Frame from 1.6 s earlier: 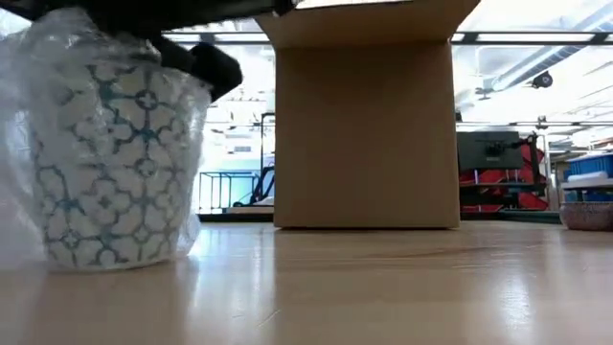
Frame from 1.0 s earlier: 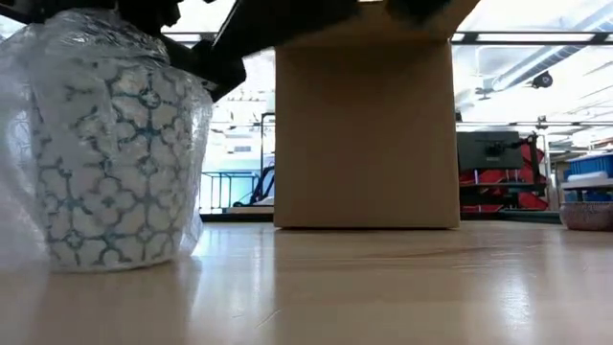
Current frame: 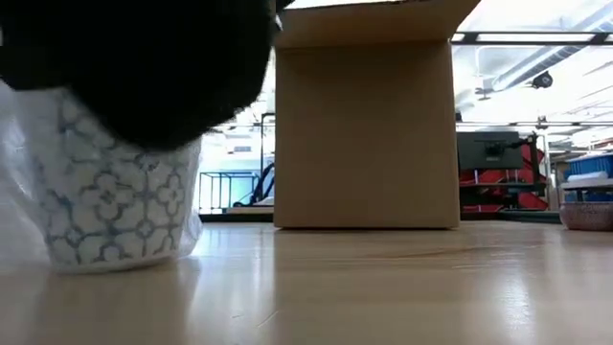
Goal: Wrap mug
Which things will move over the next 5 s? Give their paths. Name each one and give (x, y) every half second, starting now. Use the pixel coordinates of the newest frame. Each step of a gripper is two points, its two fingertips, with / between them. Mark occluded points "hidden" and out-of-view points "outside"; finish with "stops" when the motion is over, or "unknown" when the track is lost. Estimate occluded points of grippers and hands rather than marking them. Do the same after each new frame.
blue and white patterned mug: (107, 163) (105, 162) (106, 162) (118, 166) (129, 169) (134, 173) (110, 175) (118, 179) (123, 180) stops
clear bubble wrap sheet: (94, 142) (92, 142) (91, 142) (98, 146) (105, 149) (107, 151) (88, 149) (84, 145) (83, 140) stops
left gripper: (98, 59)/(126, 70) (91, 58)/(119, 68) (86, 58)/(113, 67) outside outside outside outside (123, 70)/(136, 63) (137, 106)/(154, 100) (143, 125)/(164, 120) (142, 126)/(165, 120)
right gripper: (144, 146)/(174, 144) (165, 131)/(190, 128) (174, 117)/(196, 114) (136, 108)/(162, 107) (98, 100)/(128, 101) (69, 96)/(101, 98) (79, 109)/(103, 107) (106, 120)/(125, 117) (120, 123)/(137, 118) (127, 113)/(144, 109) (122, 98)/(141, 99)

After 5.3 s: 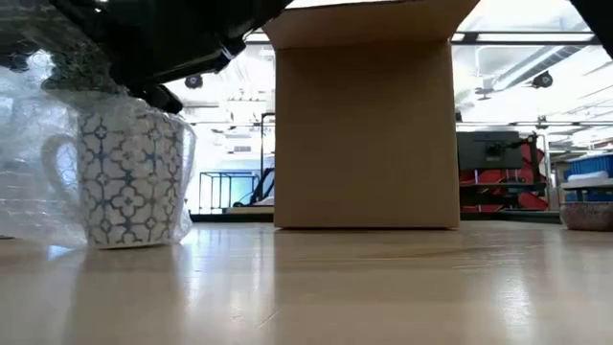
blue and white patterned mug: (125, 178) (127, 177) (130, 177) (132, 177) (138, 178) stops
clear bubble wrap sheet: (82, 136) (84, 136) (85, 136) (86, 136) (90, 138) (90, 136) (90, 136) (90, 135) (90, 134) (91, 134) (113, 140)
left gripper: (140, 125)/(163, 119) (143, 124)/(165, 118) (145, 124)/(168, 118) (147, 124)/(170, 118) (163, 111)/(185, 107) (151, 110)/(168, 102) (150, 109)/(167, 98) (132, 99)/(149, 87) (88, 87)/(105, 73) (46, 100)/(64, 79) (40, 104)/(61, 83)
right gripper: (113, 79)/(134, 88) (132, 100)/(146, 95) (138, 102)/(151, 96) (140, 101)/(154, 97) (144, 79)/(160, 81) (160, 107)/(175, 108) (167, 114)/(185, 116) (176, 116)/(193, 120) (186, 117)/(198, 123) stops

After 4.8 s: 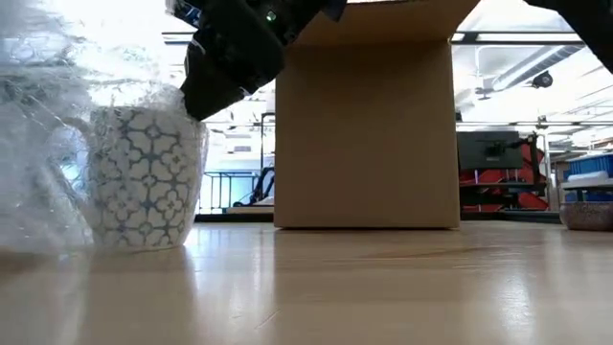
blue and white patterned mug: (138, 177) (140, 177) (144, 177) (163, 176) (168, 175) (169, 176) (172, 176) (175, 176) (179, 177) (182, 178) (185, 178)
clear bubble wrap sheet: (92, 134) (145, 148) (183, 151) (211, 155) (218, 154) (216, 154) (213, 154) (210, 155) (208, 154) (211, 153) (218, 155)
left gripper: (19, 105)/(38, 86) (71, 101)/(96, 78) (120, 93)/(138, 75) (141, 106)/(158, 90) (142, 110)/(161, 94) (145, 106)/(163, 92) (150, 101)/(166, 90) (156, 96)/(169, 87) (160, 108)/(176, 93) (162, 118)/(181, 99) (162, 117)/(181, 99)
right gripper: (186, 117)/(198, 123) (187, 117)/(199, 123) (189, 116)/(202, 122) (200, 106)/(220, 109) (188, 63)/(205, 61) (184, 58)/(200, 55) (190, 82)/(209, 82) (197, 107)/(217, 109) (198, 117)/(219, 120) (198, 117)/(220, 120) (206, 117)/(227, 120)

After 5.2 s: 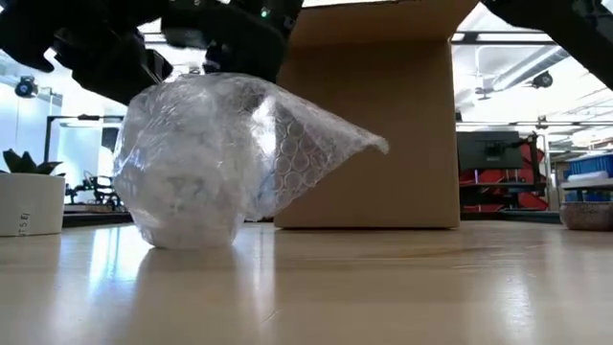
clear bubble wrap sheet: (220, 156) (222, 158) (222, 158) (222, 158) (220, 160) (218, 161) (213, 163) (173, 139) (170, 137) (174, 143) (178, 149)
open cardboard box: (366, 123) (366, 123) (366, 123) (384, 123) (389, 123) stops
left gripper: (161, 115)/(180, 99) (170, 101)/(183, 90) (174, 101)/(190, 84) (156, 114)/(178, 93) (158, 110)/(181, 91) (167, 101)/(189, 85) (168, 101)/(192, 86) (142, 115)/(167, 100) (146, 109)/(170, 94) (143, 74)/(162, 57) (140, 38)/(153, 21)
right gripper: (211, 117)/(232, 120) (216, 114)/(237, 116) (220, 110)/(241, 112) (291, 56)/(301, 50) (303, 89)/(313, 85) (296, 146)/(309, 149) (268, 195)/(289, 199) (198, 105)/(224, 107) (186, 75)/(201, 82) (203, 91)/(220, 98) (220, 107)/(239, 113)

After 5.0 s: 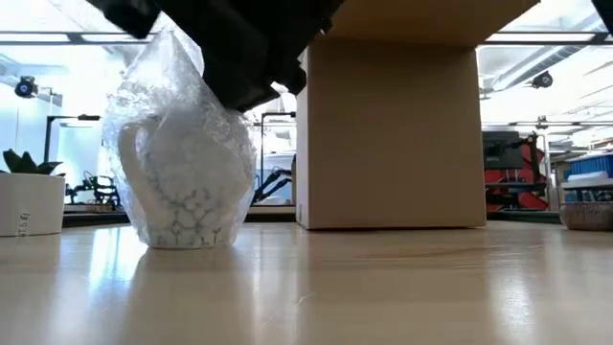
blue and white patterned mug: (187, 178) (184, 178) (182, 177) (176, 177) (183, 176) (214, 174) (266, 176) (252, 175) (252, 176) (255, 178) (257, 180)
clear bubble wrap sheet: (178, 149) (177, 155) (176, 161) (169, 160) (178, 162) (211, 162) (262, 162) (247, 157) (247, 156) (251, 164) (253, 171)
left gripper: (140, 38)/(153, 21) (151, 71)/(170, 55) (162, 105)/(186, 89) (156, 113)/(182, 96) (112, 100)/(136, 87) (146, 163)/(159, 151) (205, 196)/(211, 183) (174, 161)/(189, 149) (174, 164)/(187, 150) (172, 168)/(180, 157) (170, 170)/(175, 163)
right gripper: (220, 107)/(239, 113) (209, 81)/(225, 86) (197, 55)/(211, 58) (201, 90)/(222, 96) (203, 121)/(227, 127) (232, 128)/(257, 132) (265, 122)/(289, 125) (260, 107)/(286, 111) (266, 89)/(288, 91) (262, 115)/(284, 117) (258, 135)/(279, 136)

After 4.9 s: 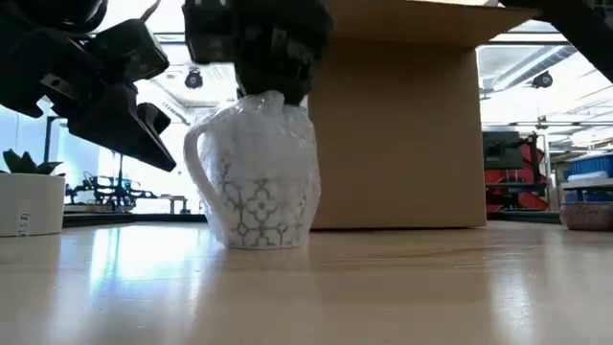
blue and white patterned mug: (258, 180) (255, 181) (251, 182) (249, 182) (245, 181) (229, 174) (222, 174) stops
clear bubble wrap sheet: (254, 171) (250, 172) (247, 173) (244, 175) (240, 174) (222, 165) (214, 160) (214, 160) (210, 159) (213, 159) (216, 158)
left gripper: (170, 171)/(175, 163) (170, 170)/(176, 162) (170, 169)/(176, 161) (170, 168)/(176, 160) (168, 168)/(175, 160) (155, 165)/(167, 154) (140, 159)/(153, 149) (141, 158)/(154, 149) (146, 155)/(159, 146) (153, 134)/(171, 120) (158, 117)/(180, 100)
right gripper: (259, 136)/(280, 138) (257, 129)/(276, 130) (255, 121)/(273, 123) (252, 122)/(270, 124) (247, 148)/(269, 150) (239, 123)/(262, 126) (239, 69)/(253, 73) (215, 69)/(235, 73) (239, 88)/(259, 93) (239, 102)/(263, 106) (239, 113)/(266, 117)

